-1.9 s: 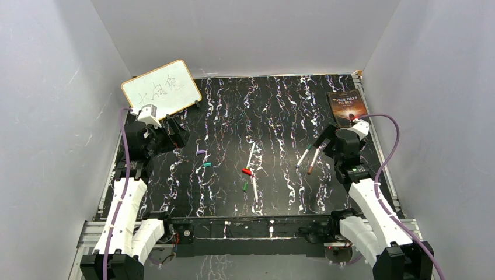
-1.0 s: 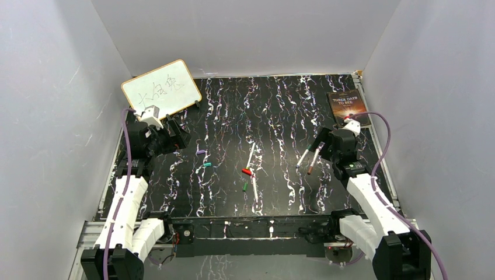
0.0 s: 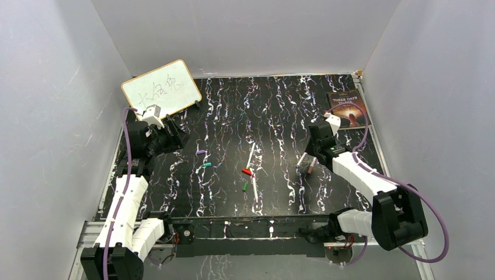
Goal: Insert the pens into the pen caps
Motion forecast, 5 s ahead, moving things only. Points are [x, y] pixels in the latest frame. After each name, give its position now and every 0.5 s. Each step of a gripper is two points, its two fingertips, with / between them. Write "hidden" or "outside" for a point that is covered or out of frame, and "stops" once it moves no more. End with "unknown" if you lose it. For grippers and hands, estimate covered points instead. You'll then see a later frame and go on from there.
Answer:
white pen with green cap: [304, 156] [304, 156] [304, 156] [304, 156] [304, 156] [312, 156] [322, 155] [322, 155] hidden [322, 155] [322, 155]
white pen with brown cap: [314, 161] [314, 161] [314, 161] [314, 161] [314, 161] [317, 160] [324, 159] [324, 159] hidden [324, 159] [324, 159]
robot's right gripper: [310, 147]/[314, 148] [312, 147]/[313, 147] [309, 148]/[313, 149] [304, 146]/[322, 153] [303, 151]/[319, 156] [315, 151]/[321, 154] [325, 147]/[332, 152] [317, 137]/[329, 144] [274, 149]/[284, 151] [268, 143]/[272, 143] [260, 148]/[266, 147]

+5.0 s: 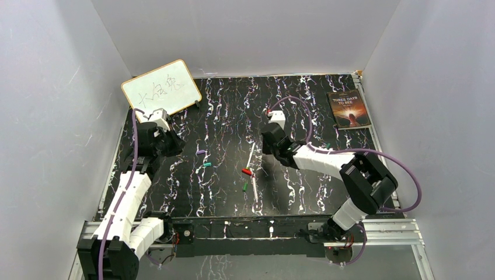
white pen with red tip: [251, 156] [251, 156] [251, 156] [251, 156] [251, 156] [251, 156] [251, 158] [251, 159] [240, 151] [232, 143] [230, 139]
robot's left gripper: [185, 143]/[186, 142] [179, 145]/[193, 142] [178, 146]/[193, 142] [184, 145]/[187, 144] [185, 145]/[188, 144] [180, 144]/[192, 141] [180, 144]/[192, 141] [180, 144]/[198, 140] [204, 136]/[215, 137] [216, 140]/[223, 144] [227, 143]/[232, 149]
robot's right gripper: [264, 143]/[266, 143] [271, 138]/[277, 138] [268, 140]/[277, 140] [256, 144]/[259, 144] [251, 145]/[259, 144] [247, 149]/[255, 148] [249, 148]/[251, 148] [247, 145]/[249, 145] [235, 138]/[237, 138] [229, 130]/[230, 130] [228, 128]/[229, 128]

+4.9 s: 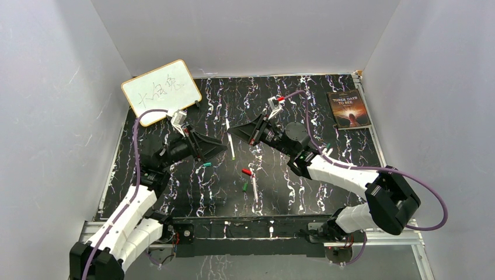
white pen with red tip: [230, 139] [227, 138] [224, 137] [220, 136] [214, 136] [196, 136] [209, 139] [215, 140] stops
robot's left gripper: [222, 141]/[227, 146] [232, 145]/[237, 150] [235, 144]/[237, 145] [237, 146]/[237, 146] [223, 144]/[224, 144] [212, 145]/[213, 146] [199, 147]/[200, 147] [215, 149]/[216, 149] stops
robot's right gripper: [229, 128]/[229, 128] [228, 128]/[229, 128] [231, 129]/[231, 129] [235, 131]/[237, 131] [259, 138]/[268, 139] [247, 154]/[249, 154] [234, 149]/[242, 146] [247, 161]/[255, 157] [245, 168]/[253, 163] [247, 171]/[250, 170] [244, 167]/[246, 166]

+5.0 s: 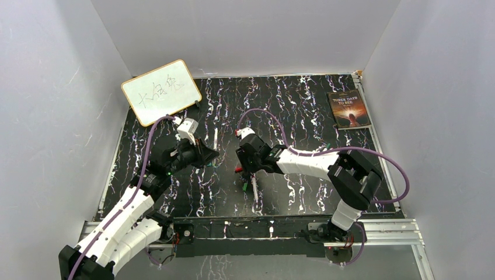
red pen cap: [240, 169] [236, 162] [236, 161] [235, 161] [235, 161] [235, 160] [234, 161] [234, 162] [235, 163] [236, 165] [237, 167]
robot's right gripper: [243, 168]/[249, 165] [243, 167]/[244, 167] [238, 162]/[239, 162] [237, 159]/[238, 158] [234, 154]/[243, 153] [231, 153]/[240, 152] [233, 156]/[243, 155] [233, 157]/[241, 157] [233, 158]/[240, 158] [233, 161]/[240, 160] [233, 160]/[245, 158]

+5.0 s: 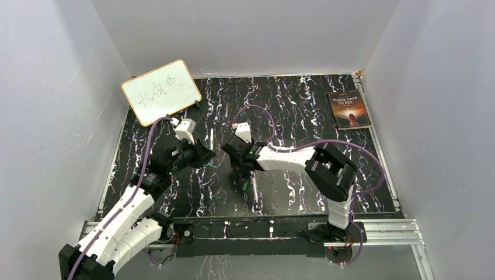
white pen with red tip: [212, 144] [210, 143] [209, 144] [208, 144] [207, 145] [205, 146] [204, 140] [205, 133] [215, 135] [227, 142] [228, 142]
red pen cap: [237, 167] hidden hidden hidden hidden hidden hidden hidden [248, 130] [242, 121] [232, 117]
robot's left gripper: [214, 153]/[215, 153] [213, 152]/[214, 152] [211, 153]/[212, 153] [210, 153]/[211, 154] [210, 155]/[211, 155] [208, 156]/[209, 156] [207, 148]/[208, 148] [209, 140]/[210, 140] [227, 149]/[228, 149] [232, 148]/[233, 148] [233, 149]/[233, 149]
robot's right gripper: [236, 159]/[246, 158] [235, 162]/[244, 161] [233, 161]/[242, 160] [228, 158]/[238, 158] [232, 161]/[240, 161] [233, 160]/[236, 160] [234, 160]/[237, 160] [245, 141]/[247, 141] [250, 119]/[252, 119] [239, 116]/[241, 116] [227, 109]/[229, 109]

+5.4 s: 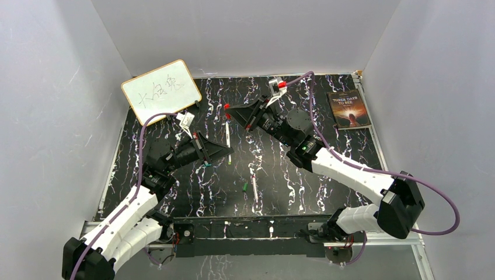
red pen cap: [227, 111] [225, 113] [224, 115] [224, 116] [224, 115] [224, 115] [224, 116] [223, 119] [223, 122] [228, 122] [231, 122]
robot's right gripper: [227, 108]/[228, 107] [225, 108]/[227, 107] [223, 110]/[224, 109] [223, 113]/[224, 112] [224, 111]/[225, 110] [223, 111]/[224, 111] [223, 113]/[224, 112] [223, 113]/[224, 112] [222, 115]/[223, 115] [225, 121]/[226, 121] [230, 121]/[232, 120]

